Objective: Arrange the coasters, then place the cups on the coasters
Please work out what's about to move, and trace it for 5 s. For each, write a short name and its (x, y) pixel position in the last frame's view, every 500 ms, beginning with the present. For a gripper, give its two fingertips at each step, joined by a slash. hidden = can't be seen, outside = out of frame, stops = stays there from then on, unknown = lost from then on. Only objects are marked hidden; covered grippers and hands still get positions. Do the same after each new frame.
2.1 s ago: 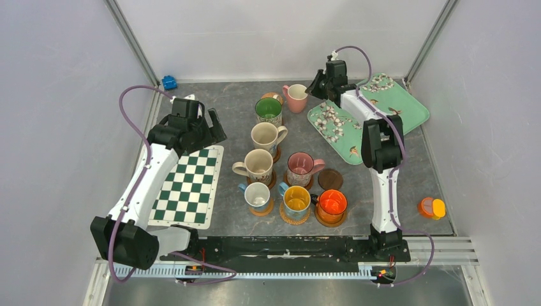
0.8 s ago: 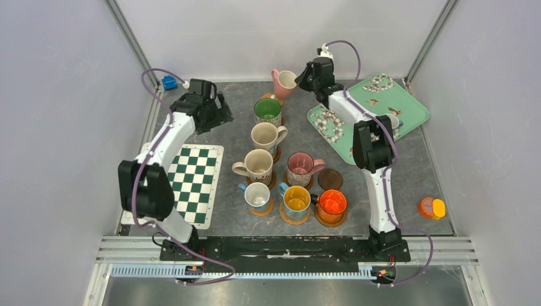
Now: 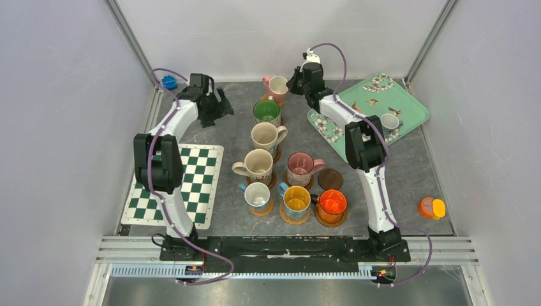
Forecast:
robot's left gripper: (215, 123)/(233, 113) (219, 123)/(236, 113) (220, 125)/(237, 115) (222, 121)/(238, 112) (234, 113)/(245, 105) (243, 111)/(251, 104) (246, 109)/(254, 101) (246, 109)/(254, 101) (246, 106)/(254, 98) (245, 97)/(253, 89) (245, 97)/(253, 89)
robot's right gripper: (288, 84)/(288, 84) (287, 84)/(287, 84) (283, 78)/(285, 78) (282, 73)/(289, 74) (280, 73)/(287, 74) (279, 82)/(283, 83) (279, 83)/(281, 83) (281, 83)/(285, 83) (281, 82)/(284, 82) (280, 82)/(282, 82) (277, 83)/(282, 83)

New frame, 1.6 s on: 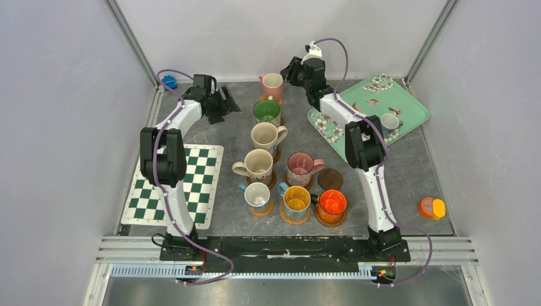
robot's left gripper: (224, 119)/(239, 110) (236, 115)/(247, 107) (244, 111)/(252, 103) (246, 109)/(254, 101) (246, 109)/(254, 101) (246, 104)/(253, 96) (245, 96)/(253, 88) (245, 97)/(253, 89) (238, 90)/(248, 82) (237, 120)/(251, 114) (222, 151)/(237, 146)
robot's right gripper: (281, 72)/(289, 73) (279, 76)/(286, 77) (279, 82)/(283, 83) (279, 83)/(281, 83) (282, 83)/(286, 83) (282, 82)/(283, 82) (280, 82)/(282, 82) (277, 83)/(283, 83) (303, 68)/(312, 70) (351, 69)/(363, 72) (364, 91)/(374, 92)

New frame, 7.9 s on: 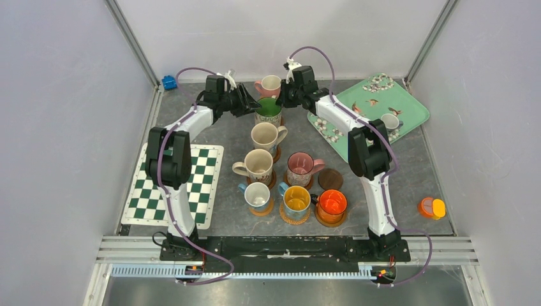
patterned mug with green interior: (268, 112) (269, 112) (271, 112) (272, 113) (274, 113) (275, 114) (276, 114) (278, 114) (279, 115) stops
robot's right gripper: (277, 103)/(278, 103) (277, 101)/(278, 101) (277, 100)/(278, 100) (279, 99)/(280, 98) (279, 99)/(280, 99) (287, 104)/(288, 104) (292, 102)/(293, 102) (292, 100)/(293, 101) (291, 105)/(292, 105) (286, 99)/(292, 100) (290, 84)/(299, 81)

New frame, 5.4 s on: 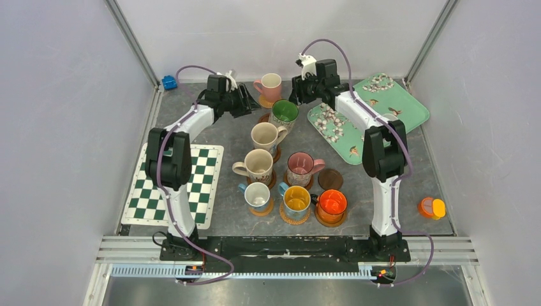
patterned mug with green interior: (283, 116) (282, 115) (280, 114) (278, 113) (277, 112) (275, 112) (274, 111) (272, 110) stops
robot's left gripper: (251, 111)/(260, 107) (249, 116)/(258, 112) (248, 117)/(258, 112) (244, 117)/(254, 112) (237, 111)/(247, 106) (240, 119)/(248, 113) (244, 116)/(251, 110) (246, 111)/(252, 106) stops
robot's right gripper: (290, 100)/(298, 96) (289, 105)/(295, 99) (289, 101)/(289, 101) (291, 101)/(291, 101) (292, 101)/(292, 101) (292, 96)/(293, 96) (292, 93)/(292, 93) (288, 90)/(288, 90) (279, 92)/(279, 92) (280, 98)/(280, 98) (278, 98)/(278, 98)

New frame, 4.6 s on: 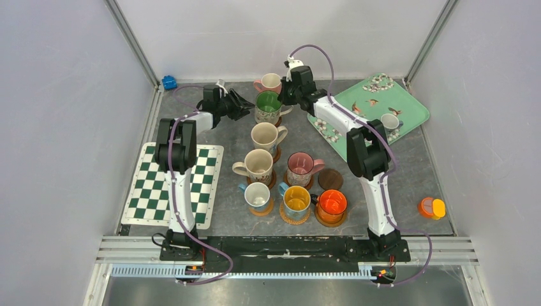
robot's left gripper: (250, 111)/(254, 105) (250, 111)/(254, 105) (250, 111)/(255, 105) (250, 112)/(255, 106) (250, 113)/(255, 107) (250, 113)/(255, 107) (245, 107)/(251, 101) (232, 110)/(240, 105) (236, 119)/(242, 115) (249, 120)/(253, 117) (253, 120)/(258, 117)
robot's right gripper: (279, 98)/(279, 98) (278, 98)/(278, 98) (278, 100)/(278, 100) (280, 100)/(280, 100) (279, 99)/(281, 99) (275, 93)/(282, 92) (287, 84)/(299, 84) (323, 87)/(338, 88) (319, 102)/(320, 102) (306, 119)/(306, 119) (295, 117)/(295, 117)

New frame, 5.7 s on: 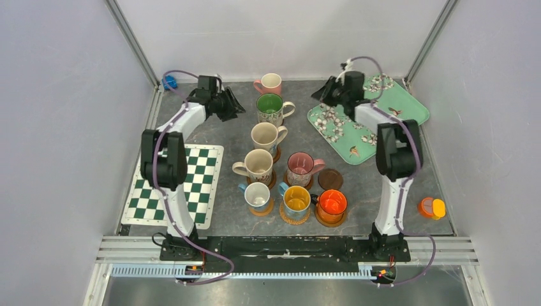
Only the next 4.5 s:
small grey cup: hidden (388, 125) (388, 125) (387, 127) (384, 126) (368, 132) hidden (333, 169) (330, 175) (330, 176)
robot's left gripper: (237, 115)/(245, 111) (215, 116)/(235, 108) (215, 153)/(235, 150) (215, 153)/(235, 150) (213, 153)/(233, 150) (215, 155)/(236, 152) stops
robot's right gripper: (313, 96)/(315, 97) (370, 84)/(381, 86) (375, 108)/(385, 108) (380, 116)/(389, 117) (379, 121)/(379, 121) (358, 120)/(358, 120) (339, 154)/(339, 154) (329, 166)/(330, 166) (327, 170)/(327, 170) (326, 171)/(326, 171)

